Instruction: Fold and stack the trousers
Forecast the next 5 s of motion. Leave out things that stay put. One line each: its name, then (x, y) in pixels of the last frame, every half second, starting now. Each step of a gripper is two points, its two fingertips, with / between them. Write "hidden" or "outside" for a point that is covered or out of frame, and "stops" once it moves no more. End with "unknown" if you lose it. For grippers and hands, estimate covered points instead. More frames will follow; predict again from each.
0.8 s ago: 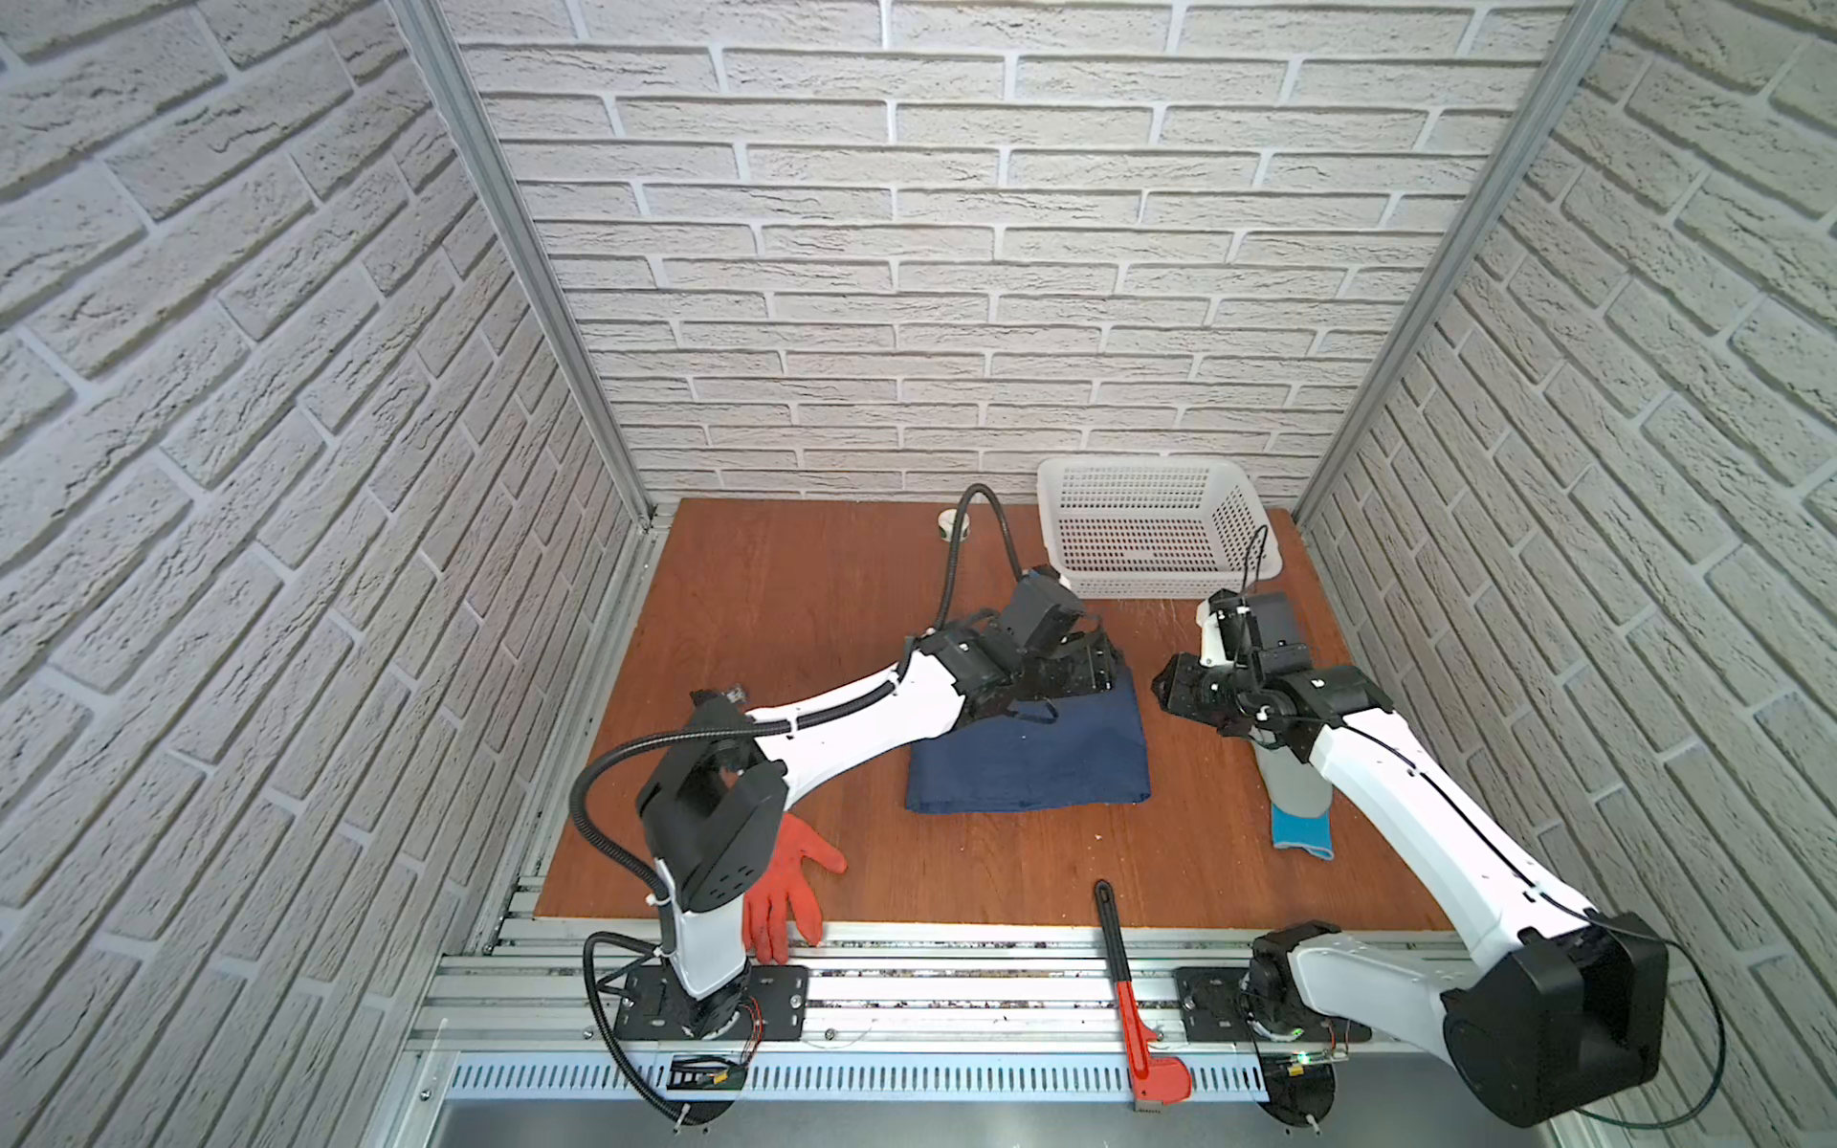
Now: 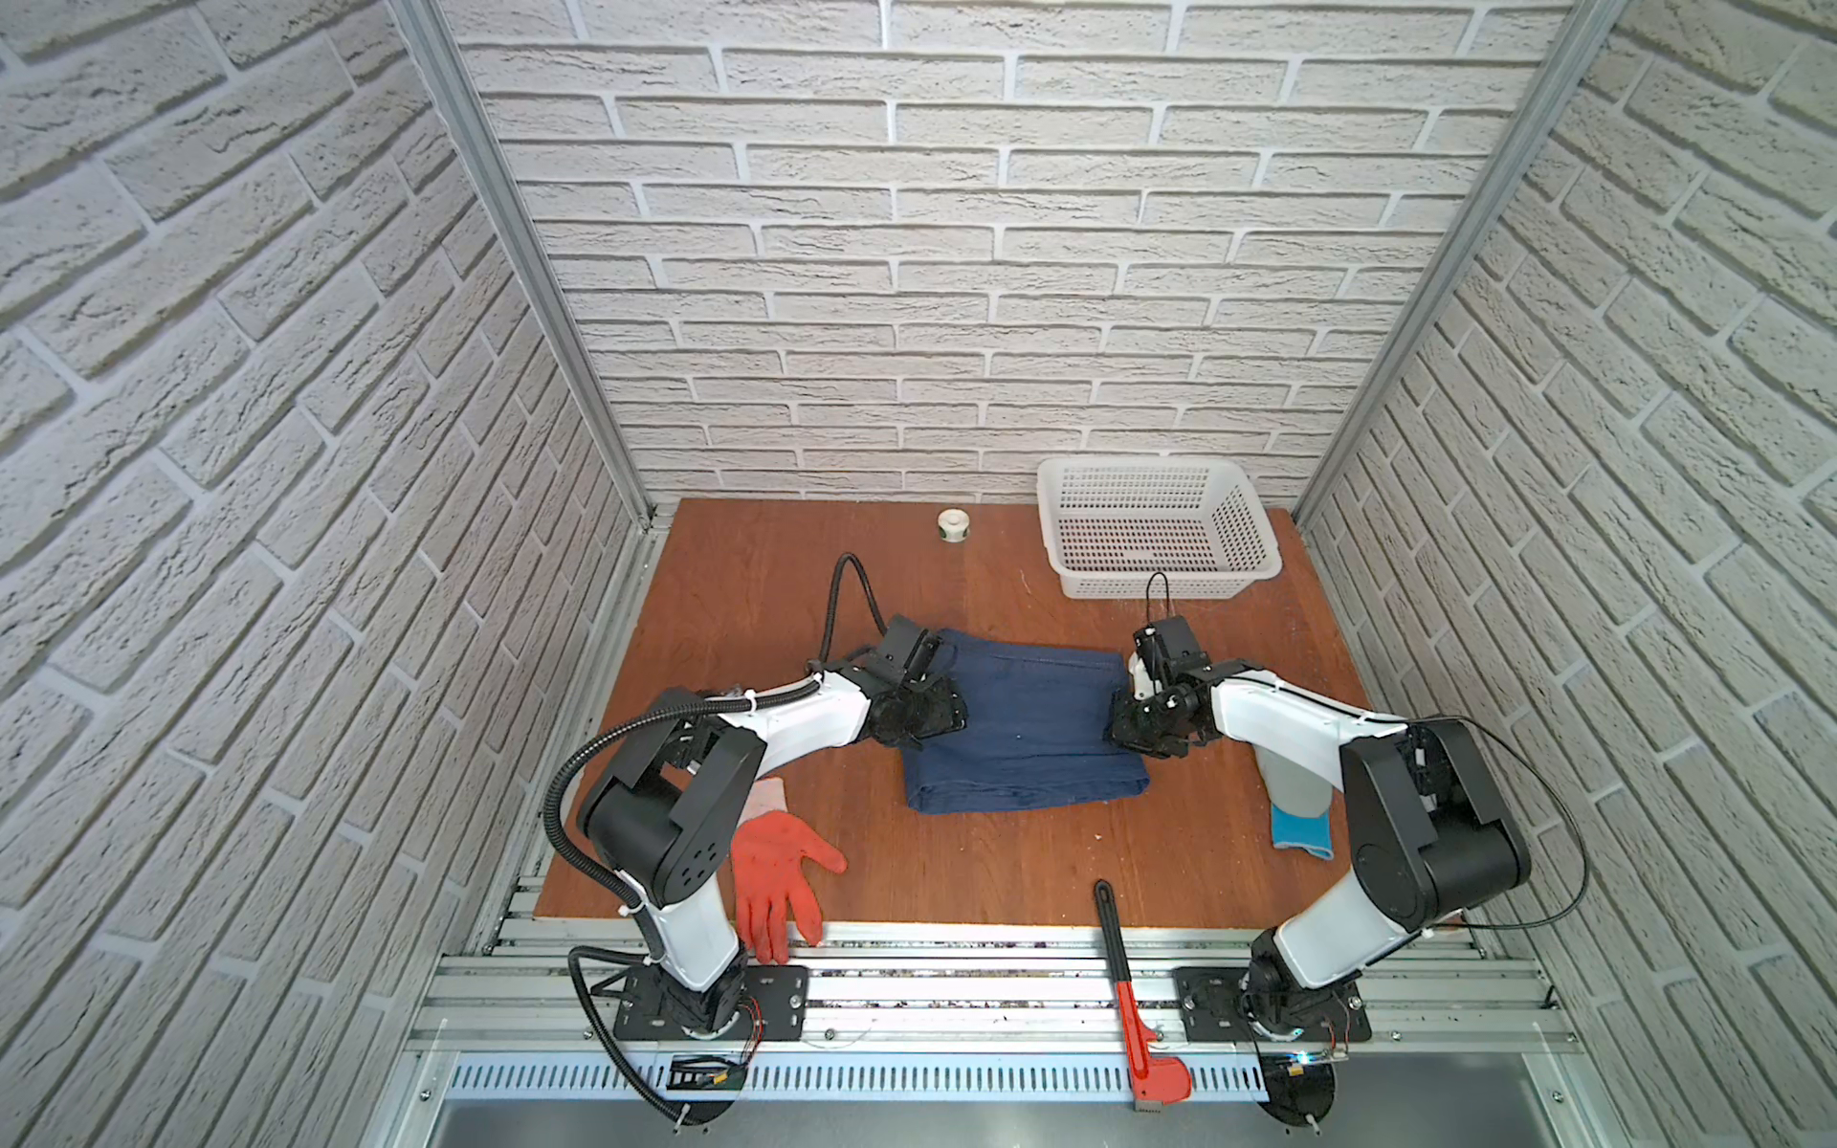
folded navy trousers: (1025, 723) (1025, 729) (1025, 729) (1025, 729) (1014, 725) (967, 711) (939, 712) (926, 685) (904, 653) (846, 607) (791, 581)
robot's left gripper: (920, 728)/(962, 710) (933, 661)/(974, 647) (914, 677)/(949, 662) (936, 659)/(983, 651) (942, 756)/(988, 747) (870, 730)/(914, 715) (876, 703)/(938, 697) (894, 765)/(952, 762) (856, 699)/(910, 693) (801, 652)/(853, 645) (748, 630)/(800, 622)
robot's right gripper: (1106, 737)/(1126, 743) (1093, 678)/(1114, 682) (1100, 699)/(1118, 702) (1103, 696)/(1131, 699) (1100, 753)/(1128, 756) (1027, 756)/(1052, 756) (1046, 691)/(1077, 689) (1088, 711)/(1120, 708) (1083, 710)/(1115, 707) stops

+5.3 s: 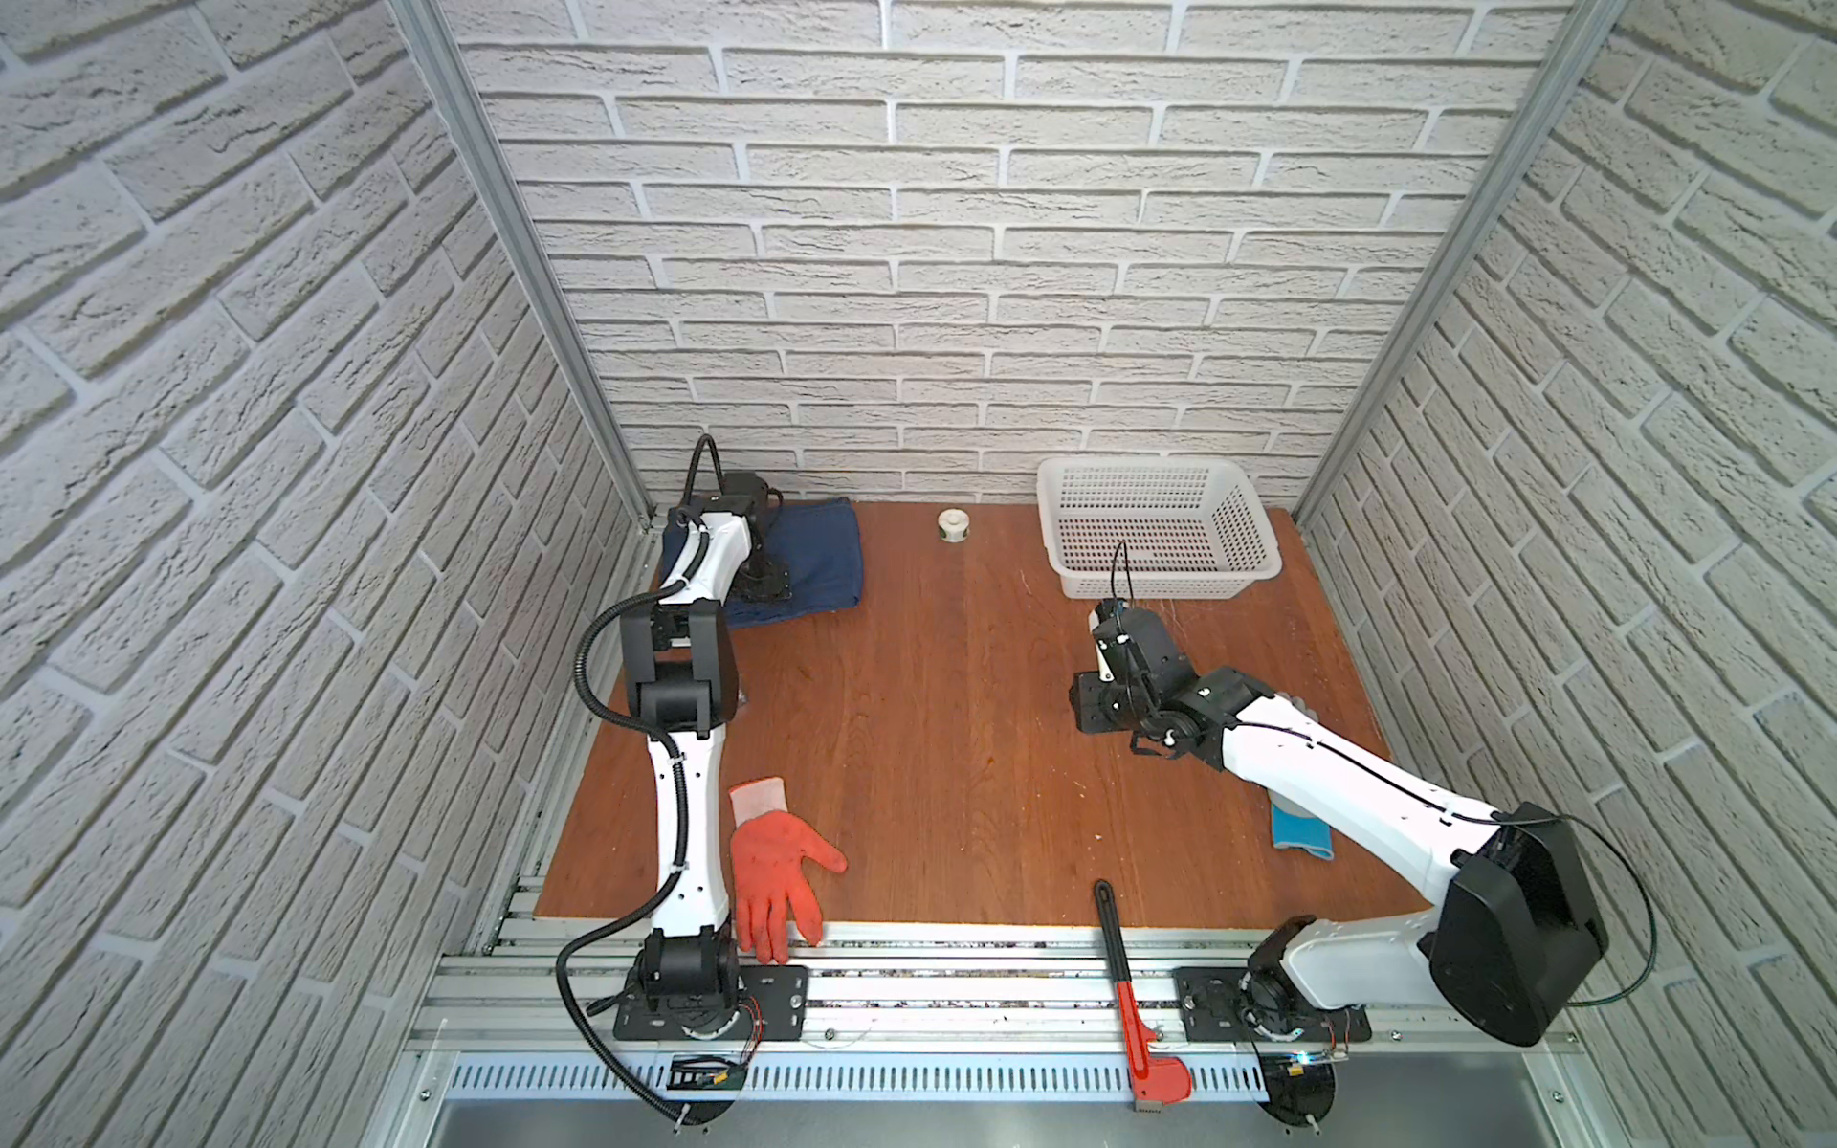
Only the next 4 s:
robot's left gripper: (717, 607)/(769, 599) (699, 585)/(757, 585) (705, 514)/(784, 511) (633, 726)/(705, 688) (627, 749)/(694, 709) (655, 697)/(724, 674) (675, 674)/(742, 657) stops
robot's right gripper: (1072, 696)/(1102, 694) (1078, 683)/(1108, 682) (1162, 622)/(1196, 625) (1193, 658)/(1234, 658) (1181, 676)/(1217, 676) (1161, 676)/(1214, 675) stops

